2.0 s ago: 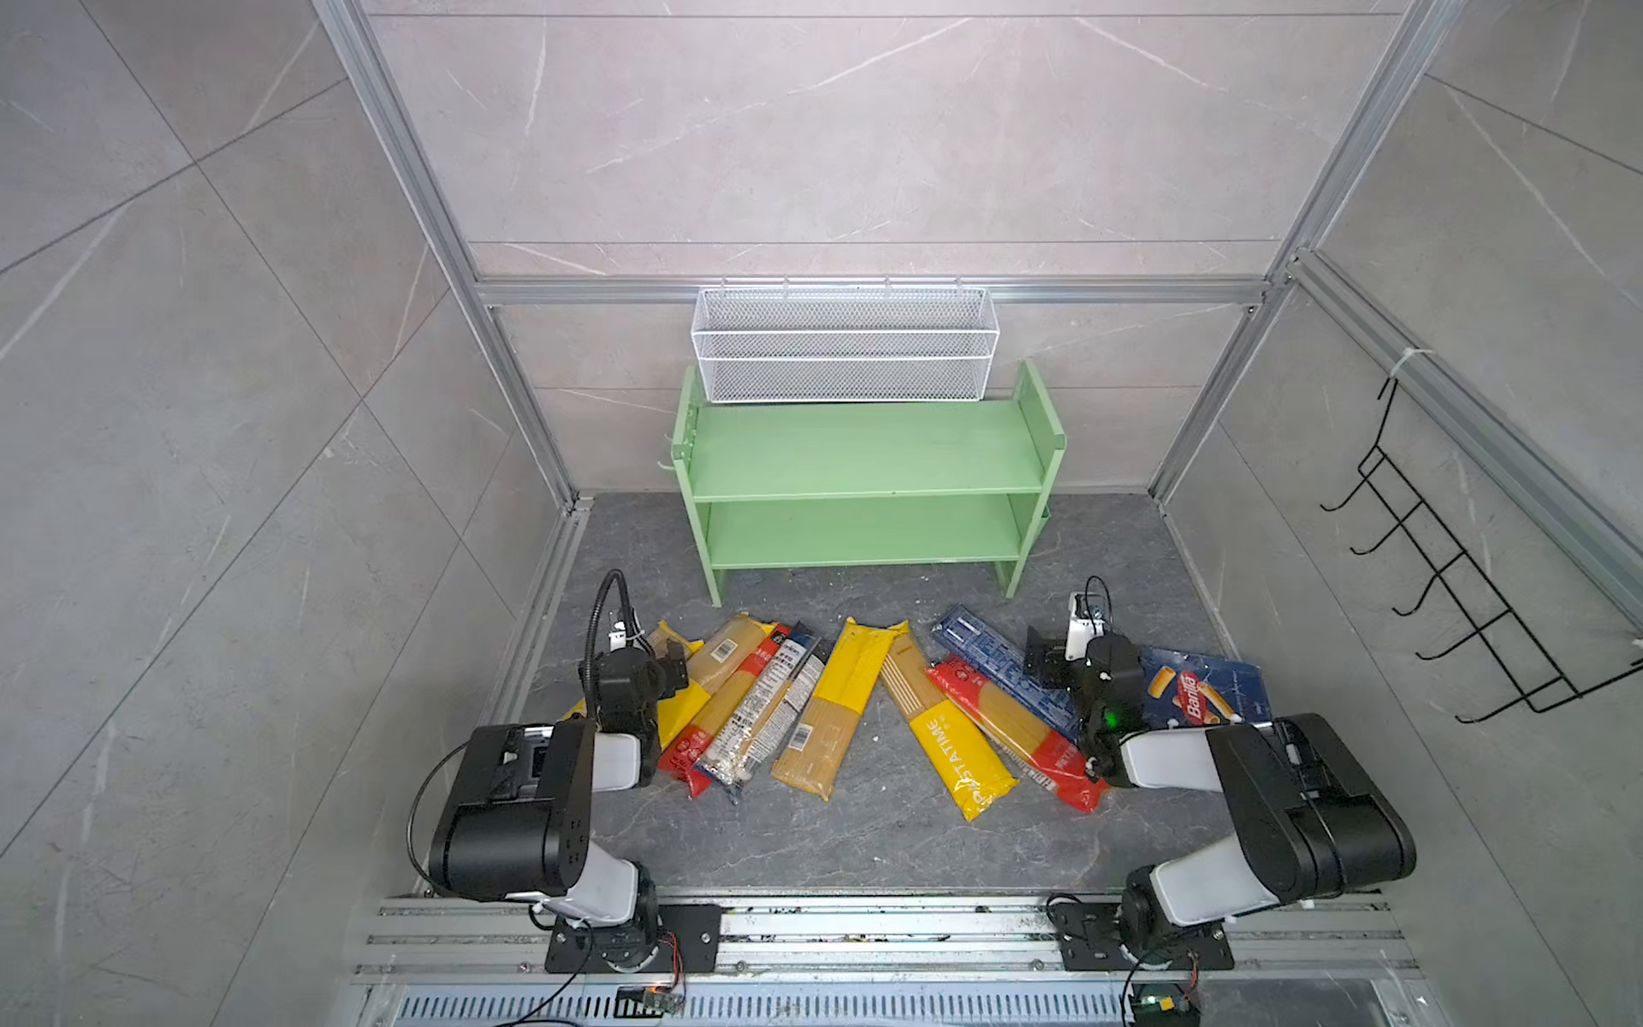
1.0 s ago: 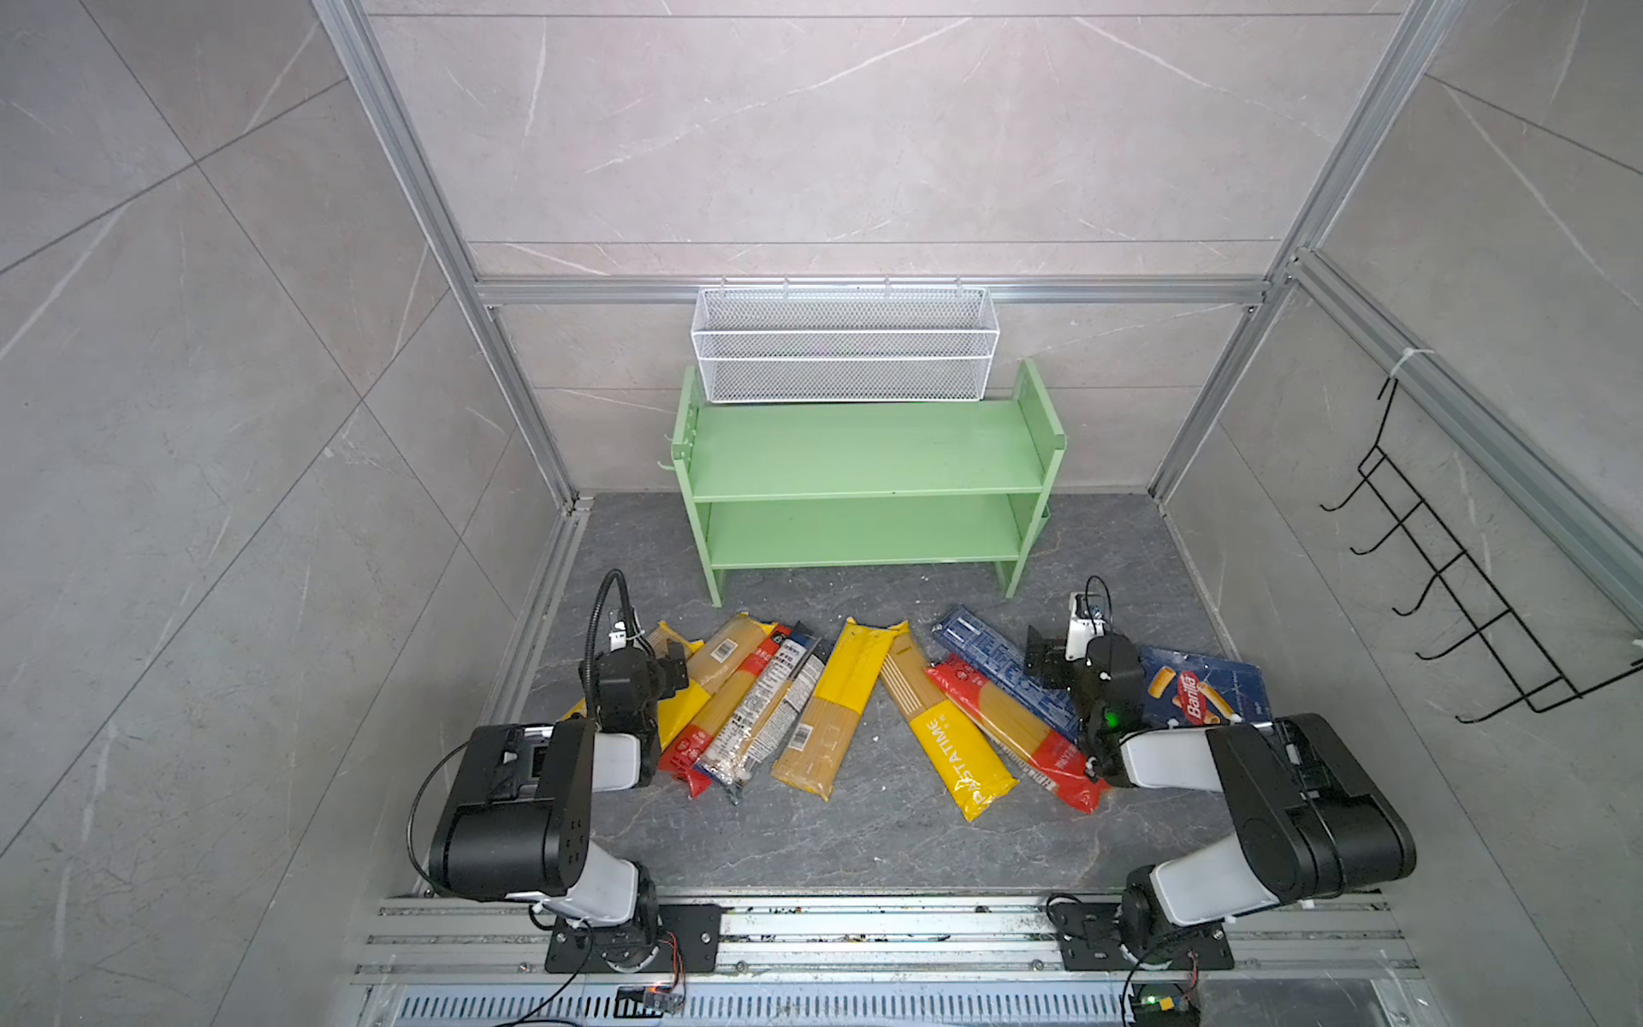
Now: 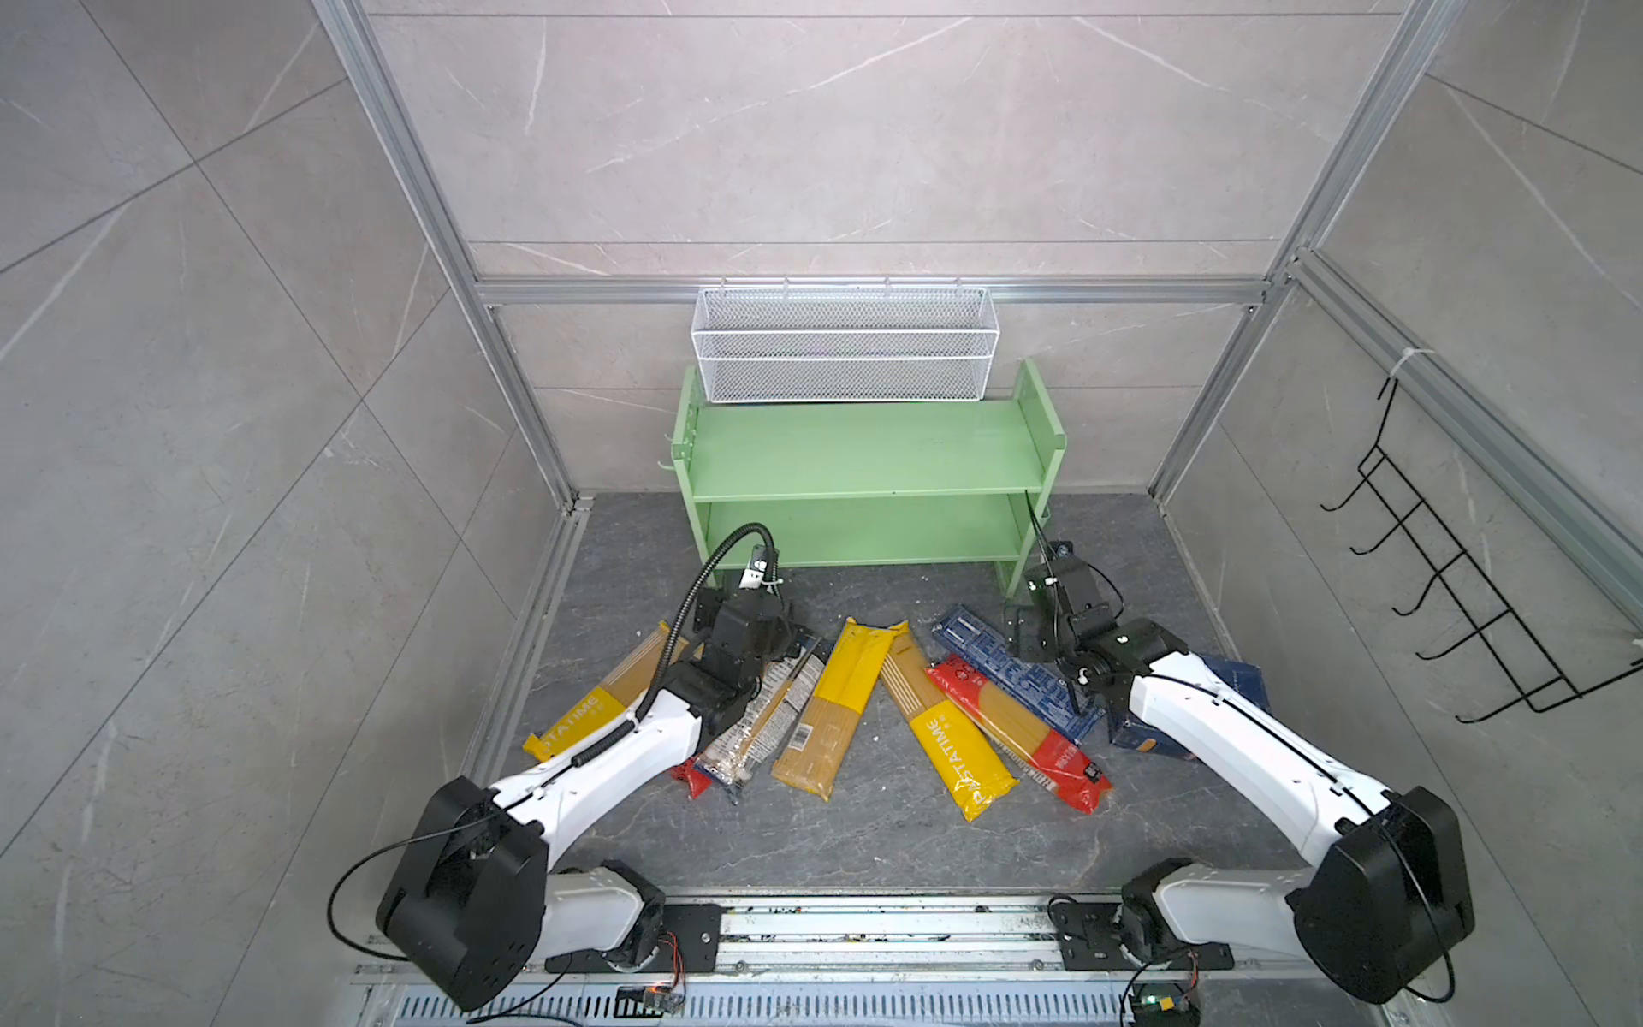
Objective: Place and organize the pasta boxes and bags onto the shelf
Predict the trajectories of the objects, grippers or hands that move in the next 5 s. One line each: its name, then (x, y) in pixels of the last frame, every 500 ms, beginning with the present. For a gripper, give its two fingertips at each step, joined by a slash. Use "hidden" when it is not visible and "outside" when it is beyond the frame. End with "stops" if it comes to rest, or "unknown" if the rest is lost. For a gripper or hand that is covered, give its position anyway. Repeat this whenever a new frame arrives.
robot's left gripper: (724, 590)/(790, 604) (772, 639)/(839, 657) (774, 647)/(840, 664) (769, 648)/(834, 664) (752, 650)/(817, 662) (754, 653)/(819, 666) (752, 655)/(817, 668) (744, 661)/(810, 673) stops
robot's right gripper: (1015, 622)/(1077, 621) (1015, 702)/(1077, 703) (1015, 727)/(1082, 735) (1009, 696)/(1078, 700) (1022, 699)/(1090, 702) (1013, 698)/(1079, 694) (1009, 691)/(1072, 687) (1009, 676)/(1072, 669) (1005, 677)/(1065, 671) (1017, 686)/(1055, 683) (1013, 688)/(1041, 689)

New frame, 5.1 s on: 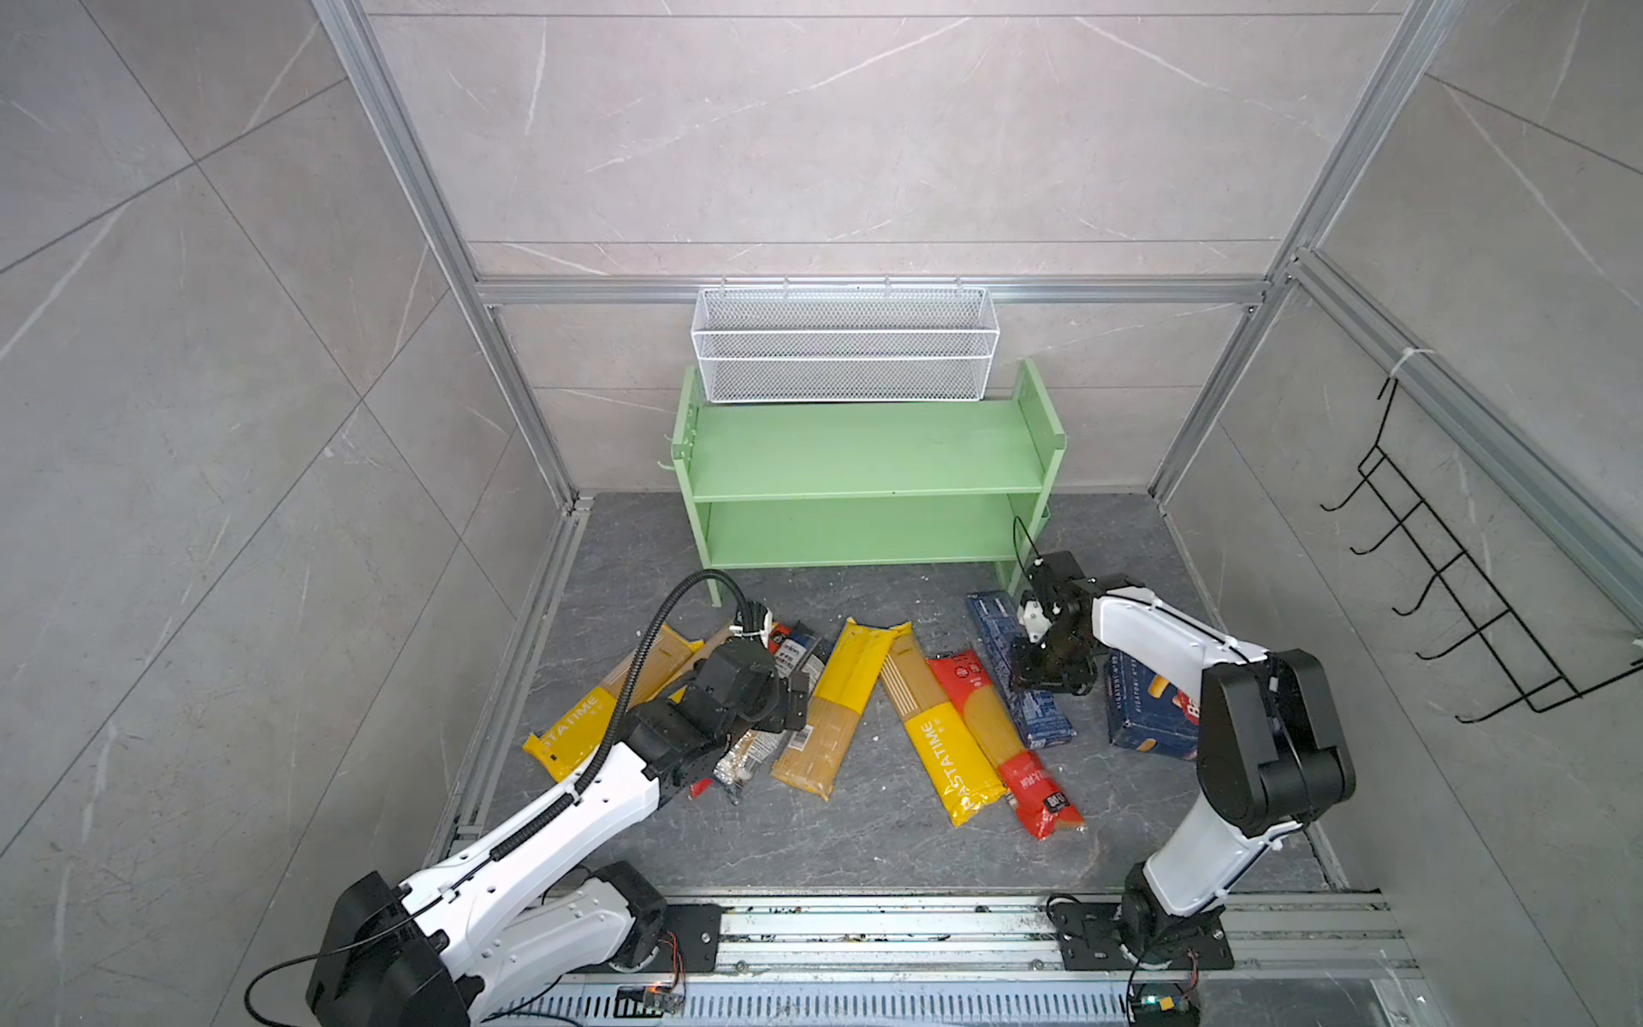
long blue spaghetti box: (1019, 668) (1014, 680) (1010, 695) (997, 690) (989, 668) (983, 655) (978, 650) (973, 618) (974, 553) (990, 479) (1003, 466)
robot's left gripper: (736, 673)/(803, 682) (735, 667)/(804, 675) (733, 665)/(803, 672) (722, 673)/(792, 678) (720, 674)/(791, 678) (725, 674)/(795, 679) (731, 673)/(800, 679) (732, 672)/(801, 677) (737, 664)/(806, 670) (750, 648)/(818, 655) (766, 646)/(833, 654)
robot's right gripper: (1012, 688)/(1039, 689) (1008, 694)/(1031, 697) (1003, 713)/(1023, 717) (990, 709)/(1008, 712) (985, 685)/(1001, 687) (980, 661)/(997, 664) (978, 673)/(995, 674) (975, 650)/(990, 651) (962, 558)/(978, 560) (989, 482)/(1008, 483) (999, 484)/(1018, 484)

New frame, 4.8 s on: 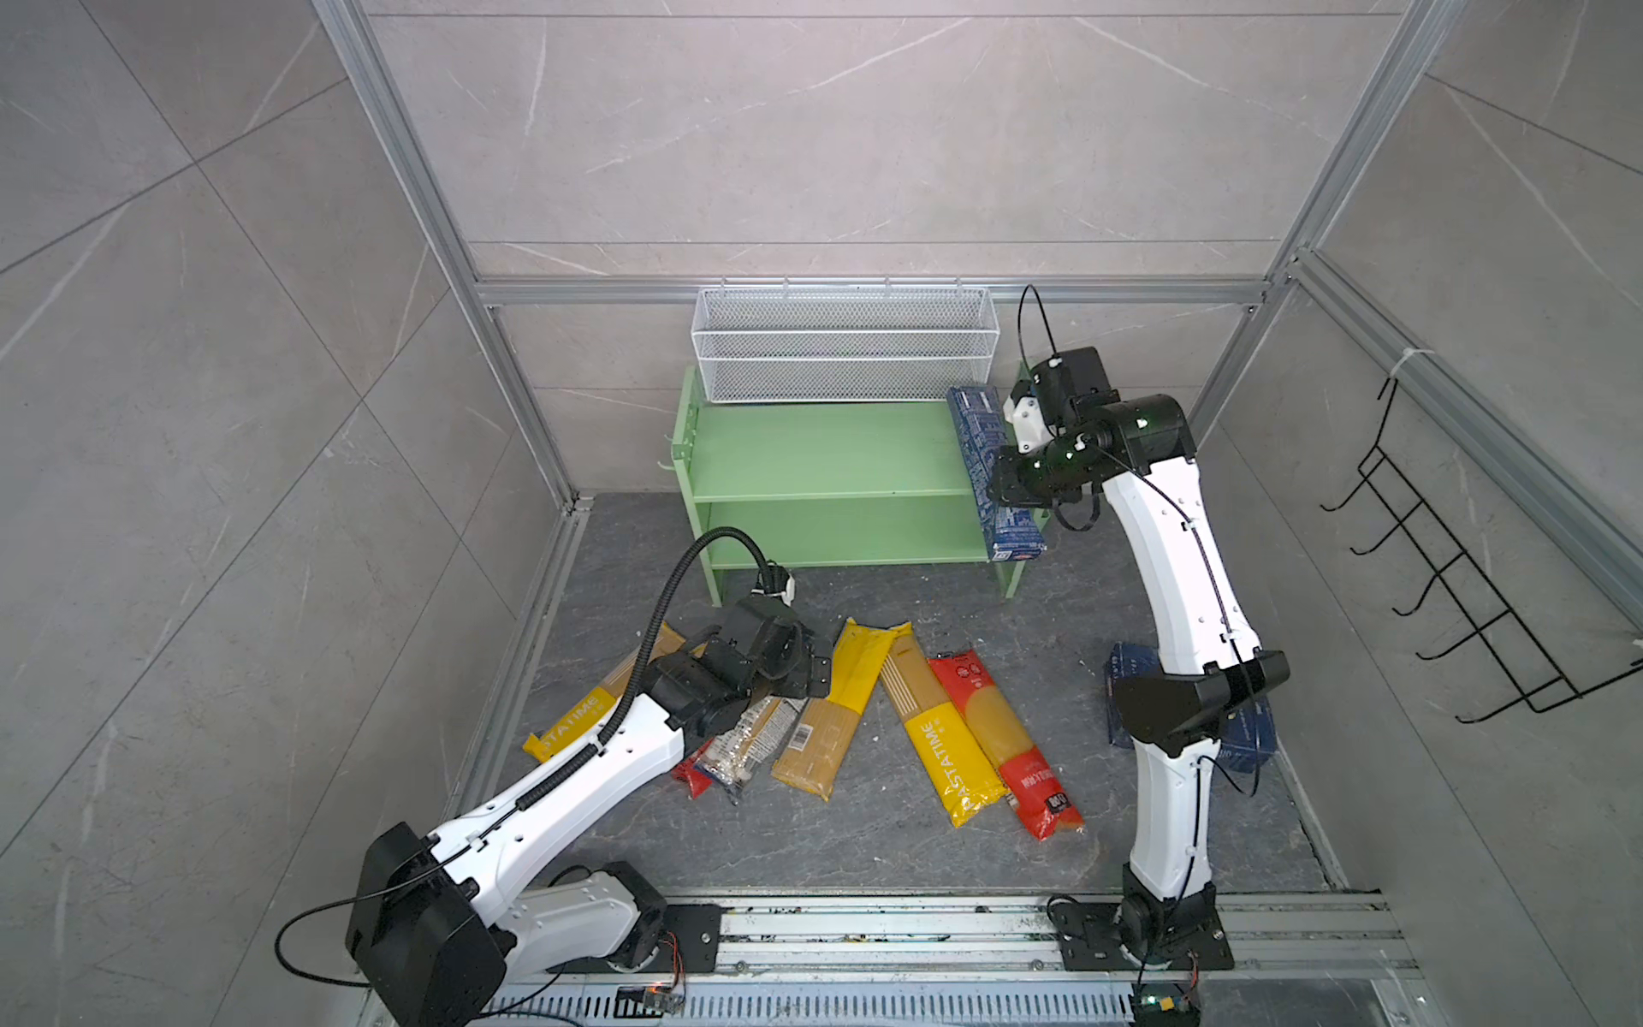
wide blue Barilla box: (1189, 703) (1189, 703) (1189, 703) (1189, 703) (1189, 703) (1189, 703) (1189, 703) (1189, 703) (1189, 703) (1186, 703) (1154, 687)
robot's left gripper: (761, 647)/(828, 655) (772, 635)/(839, 644) (774, 631)/(841, 639) (772, 629)/(840, 636) (831, 662)/(896, 681) (876, 688)/(938, 714) (913, 672)/(975, 699) (934, 661)/(996, 689) (932, 666)/(994, 694) (928, 662)/(989, 691) (896, 698)/(955, 727)
robot's right gripper: (992, 491)/(1011, 491) (1005, 477)/(1024, 476) (992, 458)/(1036, 456) (1026, 461)/(1095, 464) (1113, 605)/(1190, 635) (1118, 664)/(1187, 700) (1188, 691)/(1247, 744) (1227, 699)/(1274, 761) (1241, 708)/(1285, 770) (1227, 700)/(1268, 756) (1135, 688)/(1182, 732)

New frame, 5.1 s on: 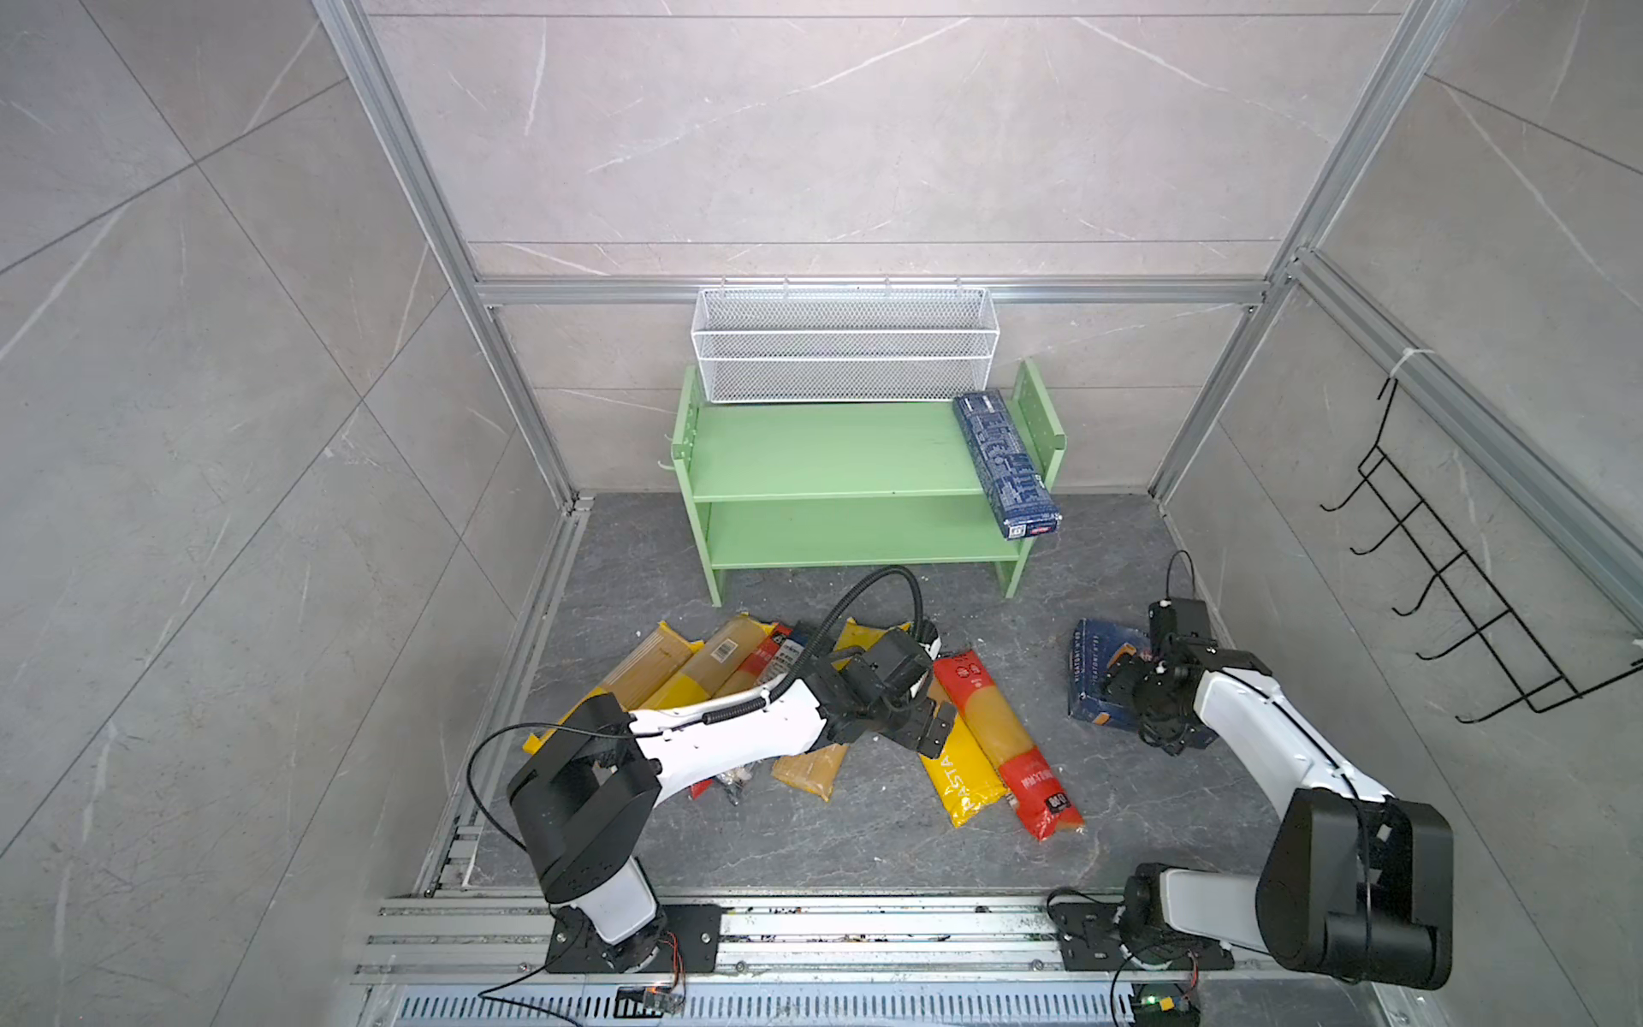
wide blue Barilla box: (1145, 683) (1145, 683) (1145, 683) (1117, 662) (1068, 634) (1068, 634) (1071, 634) (1071, 634) (1065, 639) (1036, 662) (1008, 670)
red spaghetti bag: (1006, 742) (1006, 742) (1006, 742) (1006, 742) (1006, 742) (1006, 742) (1006, 742) (1006, 742) (1007, 742) (1002, 746) (976, 760)
robot's left gripper: (891, 699)/(950, 727) (887, 690)/(947, 718) (910, 674)/(971, 701) (912, 680)/(972, 705) (902, 689)/(963, 713) (910, 680)/(971, 703) (929, 672)/(989, 694) (925, 662)/(984, 680) (928, 659)/(987, 677) (904, 693)/(960, 710) (896, 704)/(943, 717)
robot's right gripper: (1106, 692)/(1154, 733) (1139, 660)/(1198, 704) (1176, 674)/(1227, 725) (1124, 662)/(1172, 707) (1037, 692)/(1084, 730) (1064, 649)/(1117, 685) (1091, 606)/(1143, 642) (1130, 581)/(1171, 620) (1117, 595)/(1152, 636) (1072, 638)/(1113, 676) (1029, 675)/(1079, 711)

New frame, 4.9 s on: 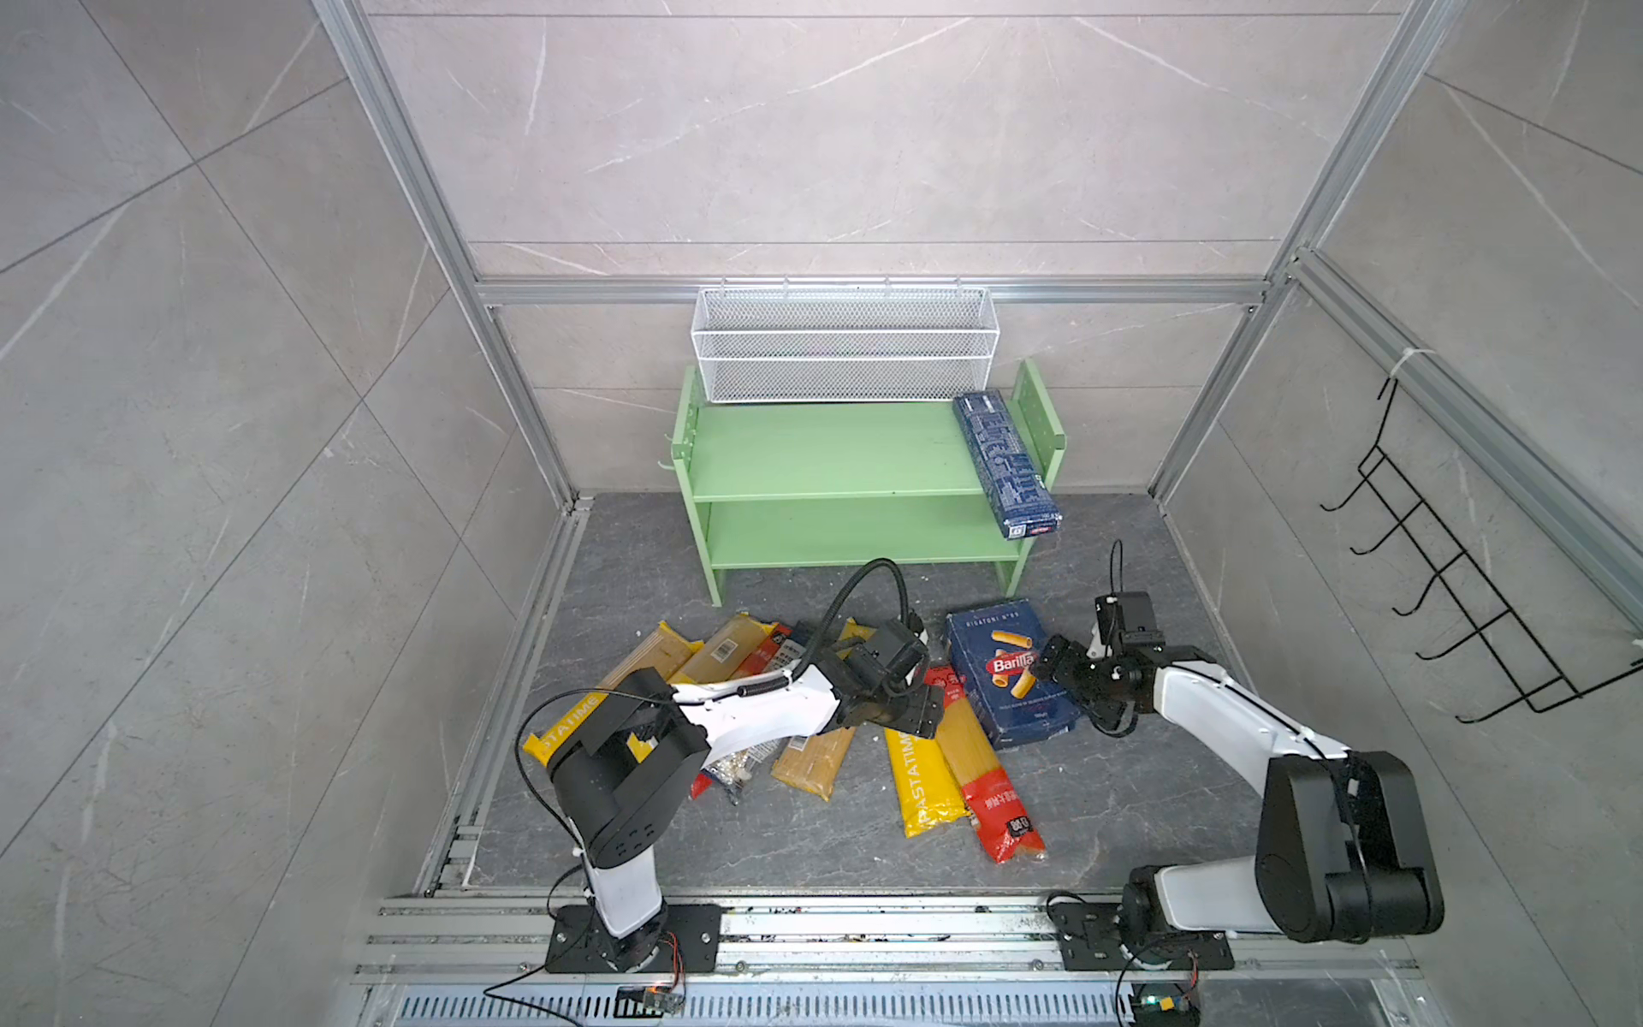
robot's left gripper: (895, 704)/(943, 717) (919, 679)/(956, 688) (905, 674)/(938, 680) (897, 621)/(929, 624) (912, 613)/(935, 615) (913, 624)/(934, 627) (920, 622)/(940, 624) (919, 623)/(939, 625) (896, 621)/(921, 624) (894, 588)/(925, 589) (910, 595)/(939, 592)
robot's right gripper: (1031, 668)/(1078, 704) (1019, 681)/(1066, 719) (1021, 701)/(1068, 742) (1015, 700)/(1057, 743) (1006, 686)/(1045, 727) (997, 674)/(1032, 714) (1004, 683)/(1024, 710) (1009, 686)/(1026, 710) (1024, 699)/(1031, 707) (1024, 704)/(1049, 731) (1023, 704)/(1050, 733)

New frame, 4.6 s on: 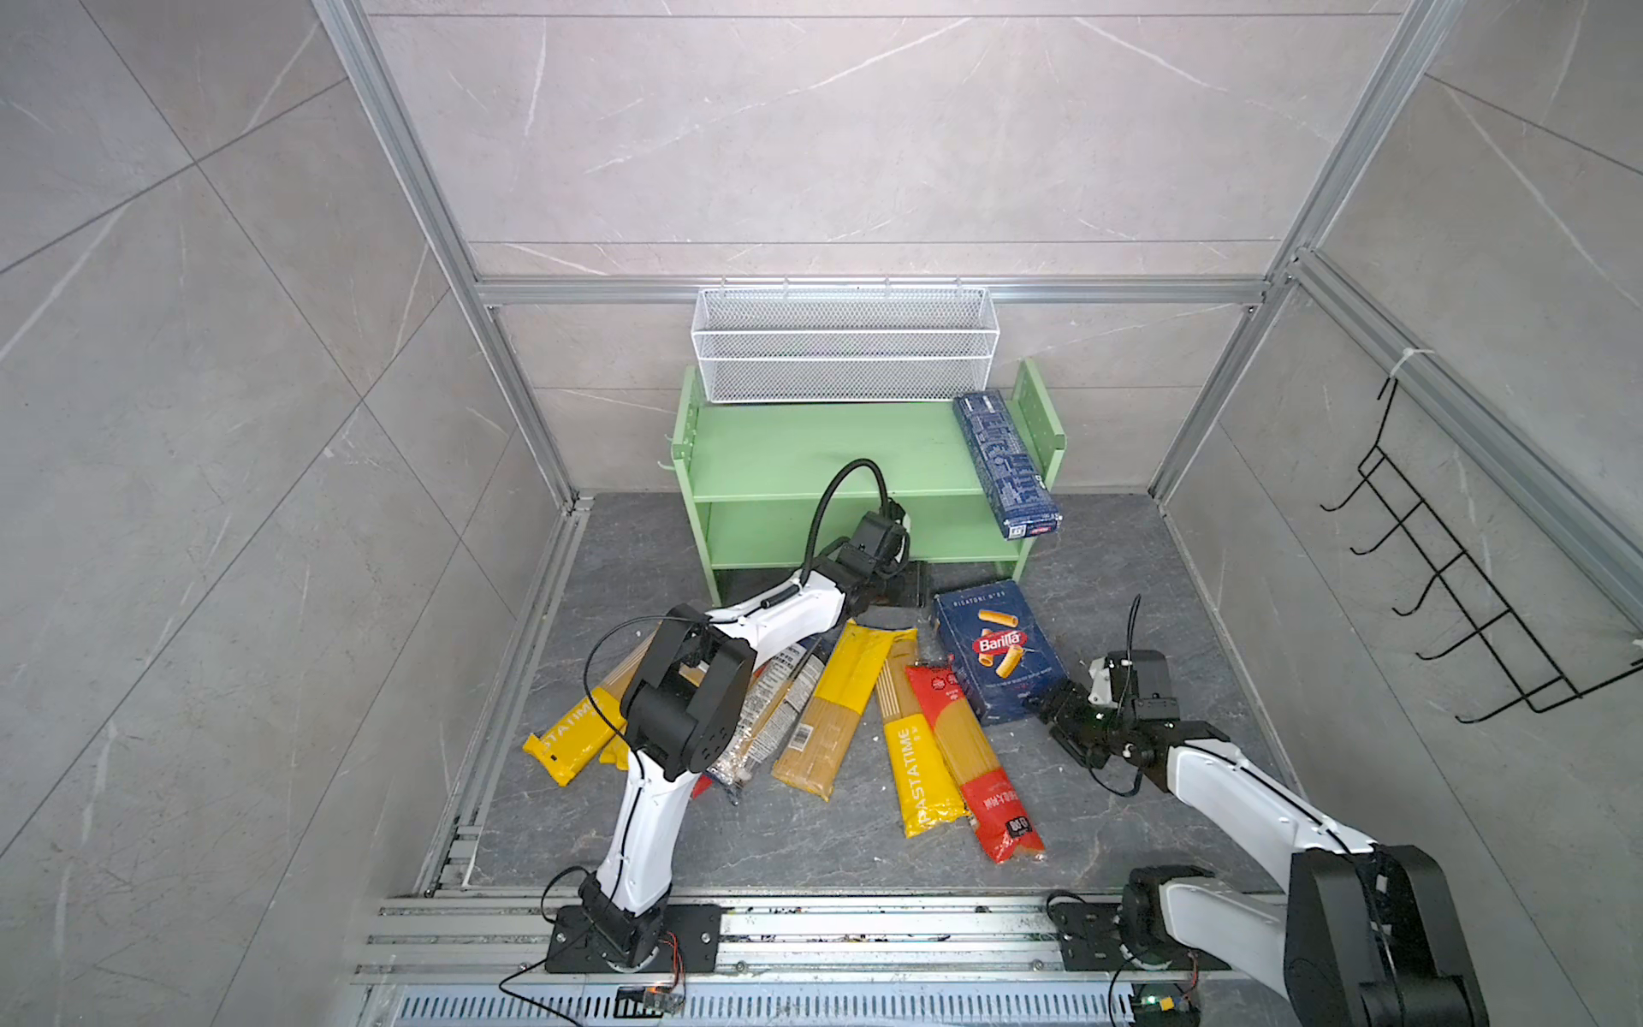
robot's left gripper: (901, 584)/(933, 584) (911, 593)/(940, 590) (924, 585)/(952, 581) (936, 589)/(959, 586) (942, 587)/(964, 584) (943, 585)/(964, 584) (959, 604)/(980, 604) (962, 609)/(982, 610) (964, 611)/(983, 612) (962, 618)/(985, 619) (943, 631)/(973, 633)
robot's right gripper: (1024, 704)/(1050, 732) (1023, 704)/(1050, 734) (1022, 712)/(1061, 759) (1007, 682)/(1038, 727) (995, 660)/(1020, 701) (993, 655)/(1016, 695) (1000, 671)/(1025, 711) (1001, 673)/(1026, 712) (1008, 686)/(1023, 710) (1011, 694)/(1026, 716) (1011, 702)/(1025, 721)

